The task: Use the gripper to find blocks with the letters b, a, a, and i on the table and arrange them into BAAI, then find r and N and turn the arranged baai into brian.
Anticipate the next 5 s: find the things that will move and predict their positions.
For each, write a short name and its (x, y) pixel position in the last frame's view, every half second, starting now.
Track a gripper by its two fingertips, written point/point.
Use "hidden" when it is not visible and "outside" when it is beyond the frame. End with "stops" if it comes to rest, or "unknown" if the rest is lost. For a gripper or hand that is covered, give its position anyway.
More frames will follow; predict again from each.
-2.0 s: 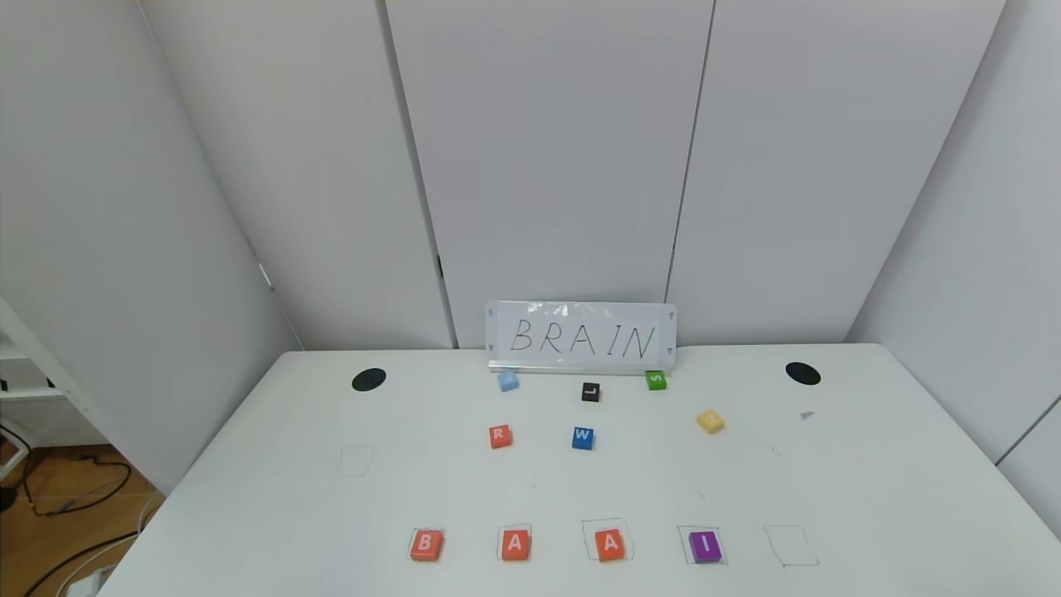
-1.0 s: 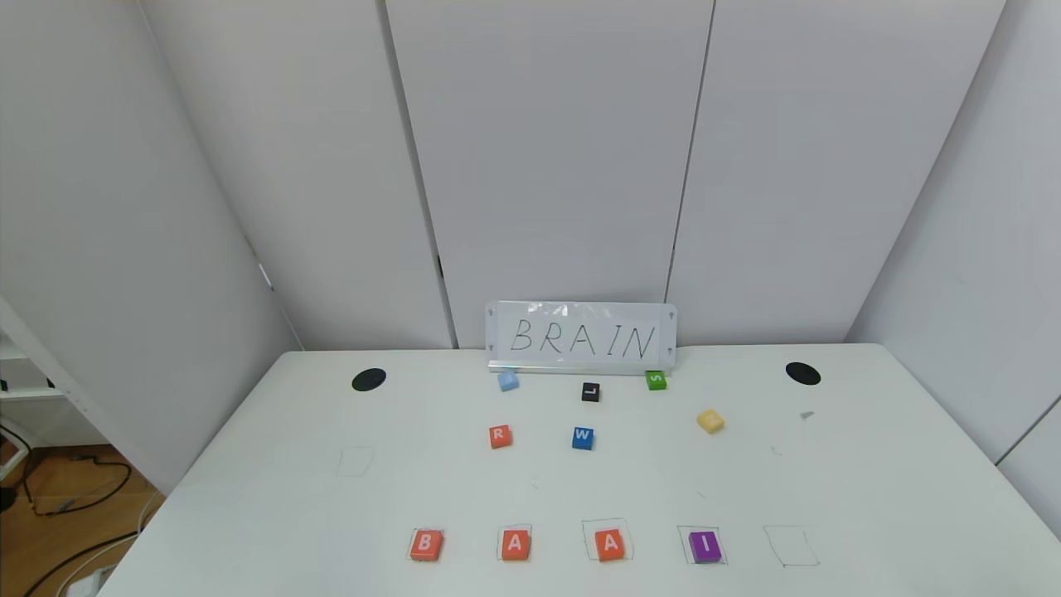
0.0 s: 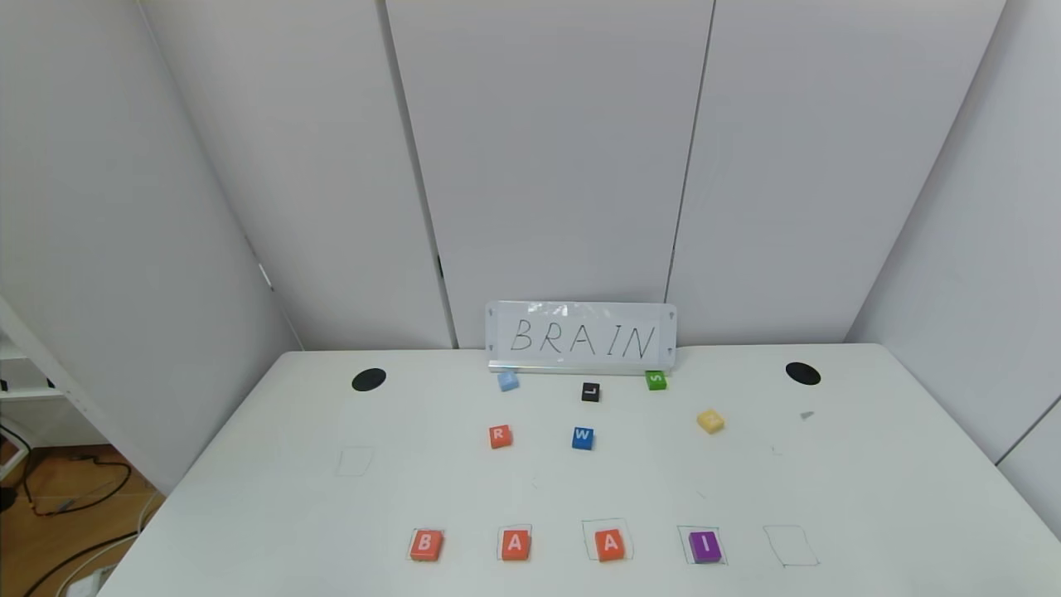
robot's left gripper: outside outside outside outside outside outside outside/(131, 253) (141, 282)/(253, 293) (229, 339)/(322, 351) (319, 373)/(408, 390) (401, 429)/(491, 441)
robot's right gripper: outside outside outside outside outside outside outside (973, 303)/outside (911, 333)/(1011, 334) (890, 343)/(986, 345) (879, 345)/(974, 349)

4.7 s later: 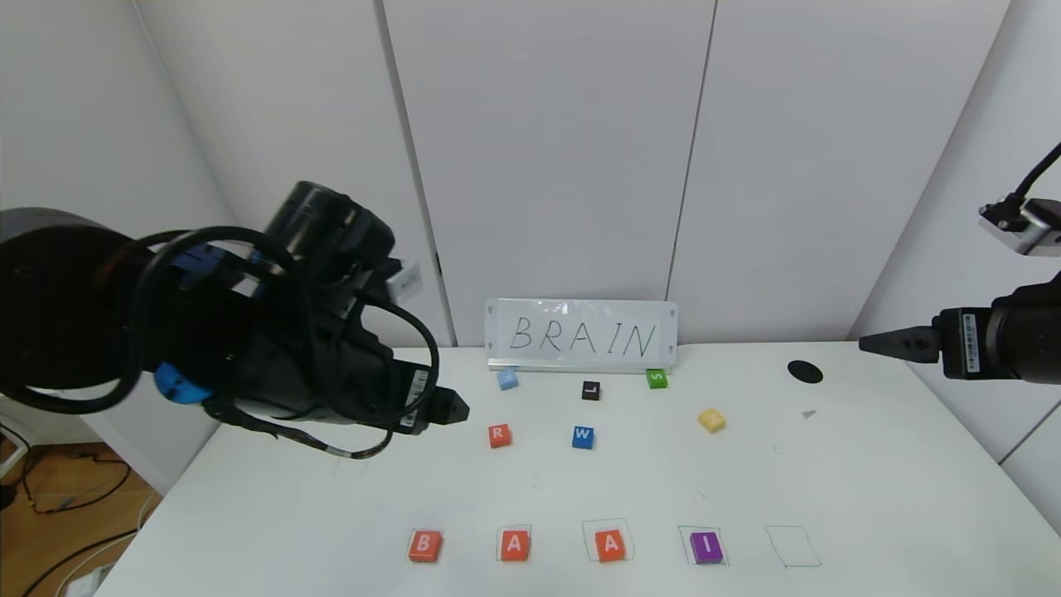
robot's left gripper: (364, 392)/(454, 409) (422, 459)/(511, 468) (457, 501)/(541, 512) (468, 527)/(551, 538) (477, 538)/(558, 546) (477, 546)/(557, 553) (476, 547)/(554, 553) (475, 550)/(552, 556) (475, 548)/(552, 553) (494, 550)/(532, 553) (502, 551)/(523, 553)
robot's right gripper: (875, 349)/(969, 351) (884, 341)/(980, 345) (895, 330)/(991, 338) stops

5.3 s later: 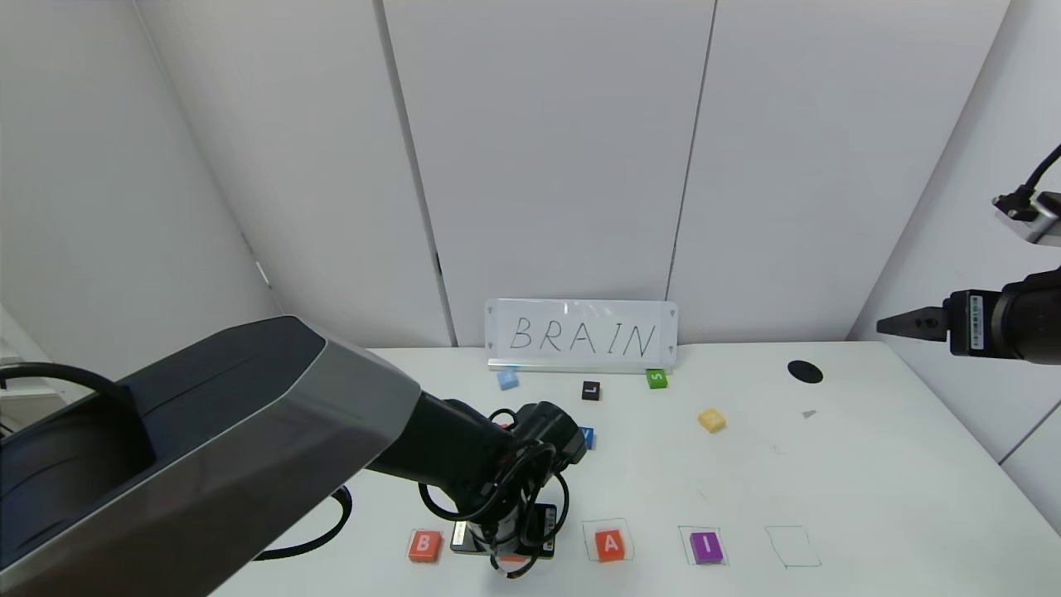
red letter A block: (516, 547) (509, 526) (461, 472) (375, 424) (344, 420) (343, 438) (342, 455) (344, 459) stops
robot's left gripper: (501, 550)/(523, 552) (499, 534)/(521, 535) (453, 474)/(475, 472) (363, 419)/(384, 417) (328, 427)/(349, 424) (330, 449)/(350, 447) (329, 465)/(349, 462) (336, 465)/(355, 462) (337, 466)/(357, 464) (337, 466)/(356, 464) (327, 468)/(363, 462)

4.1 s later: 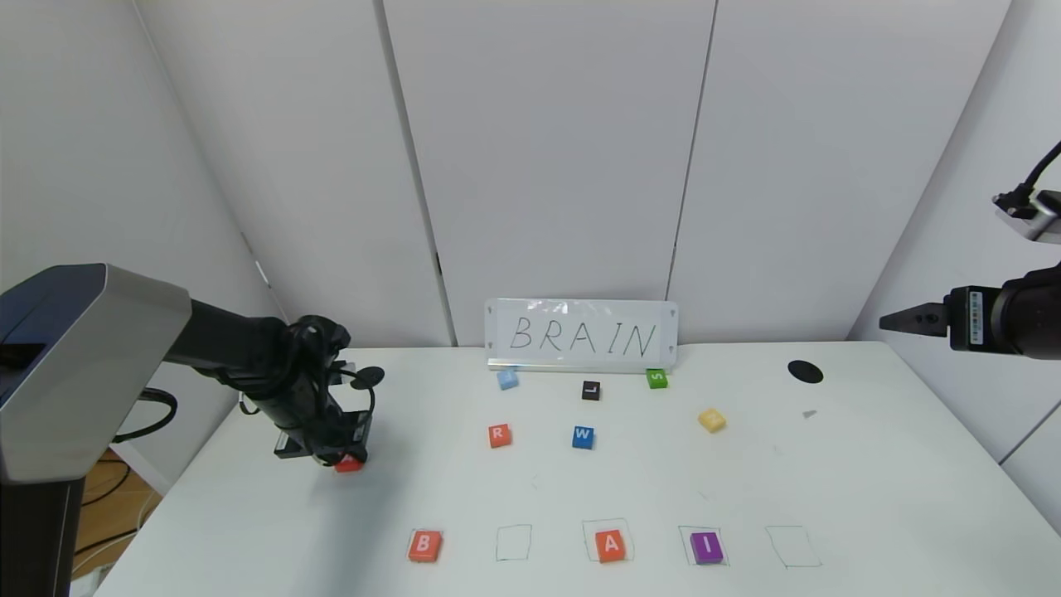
robot's left gripper: (337, 467)/(356, 464) (337, 467)/(356, 464) (325, 468)/(365, 462) (315, 466)/(372, 457) (310, 456)/(375, 446) (314, 445)/(385, 434) (358, 445)/(432, 426) (409, 431)/(483, 416) (448, 418)/(517, 408) (460, 427)/(524, 419) (462, 434)/(525, 426)

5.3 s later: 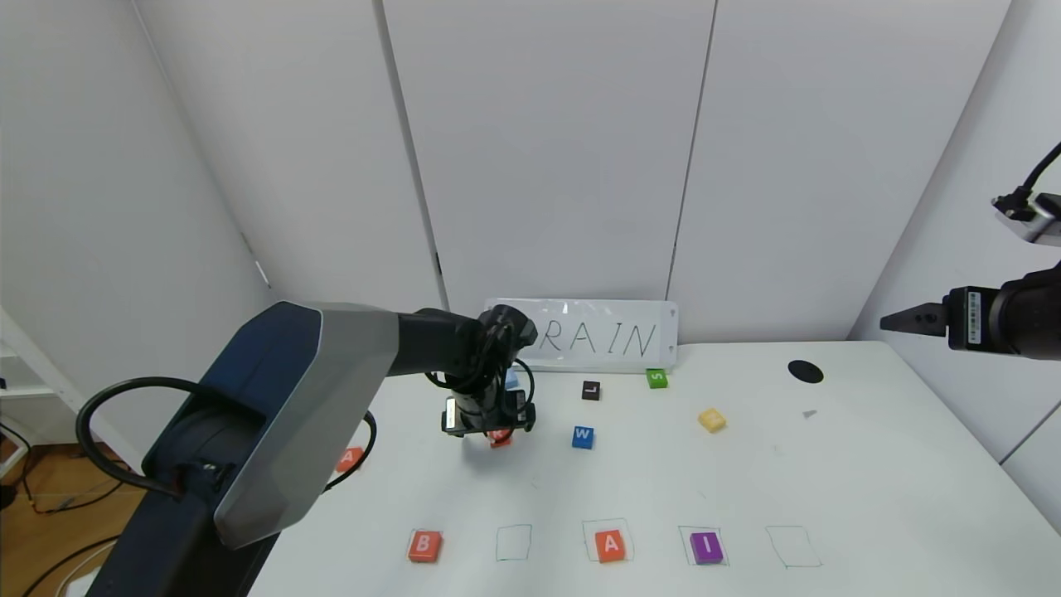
robot's left gripper: (463, 435)/(525, 428) (463, 438)/(524, 432) (461, 438)/(523, 432) (461, 442)/(523, 436) (460, 448)/(523, 442) (459, 450)/(522, 445) (468, 449)/(516, 445) (483, 448)/(501, 447) (484, 449)/(501, 447) (480, 448)/(498, 447) (480, 436)/(499, 435)

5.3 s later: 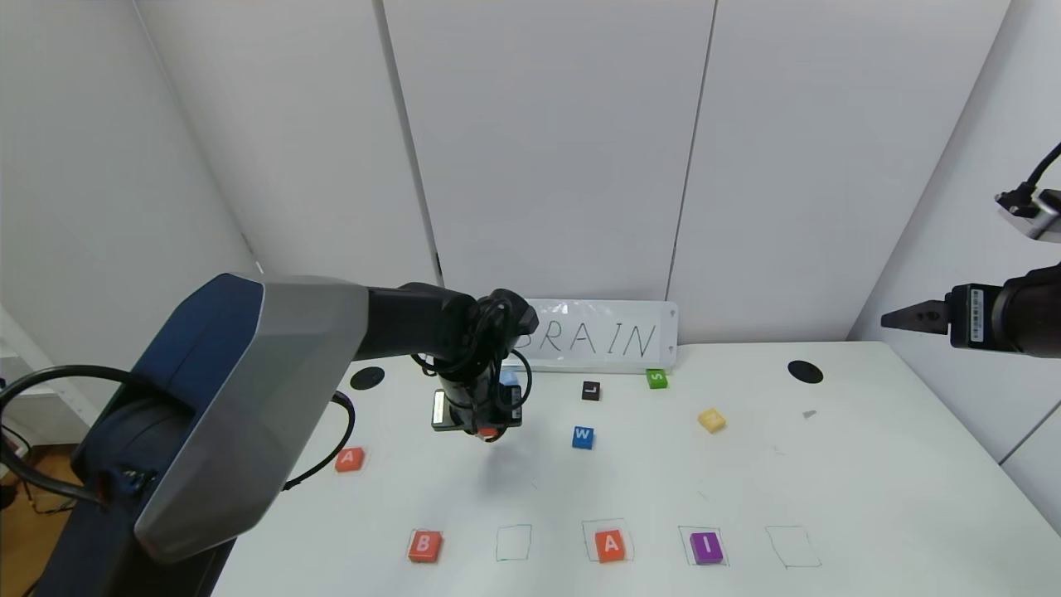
robot's left gripper: (475, 433)/(494, 432) (470, 455)/(491, 454) (475, 510)/(498, 510) (490, 535)/(512, 537) (494, 546)/(517, 548) (502, 545)/(524, 547) (500, 551)/(523, 552) stops

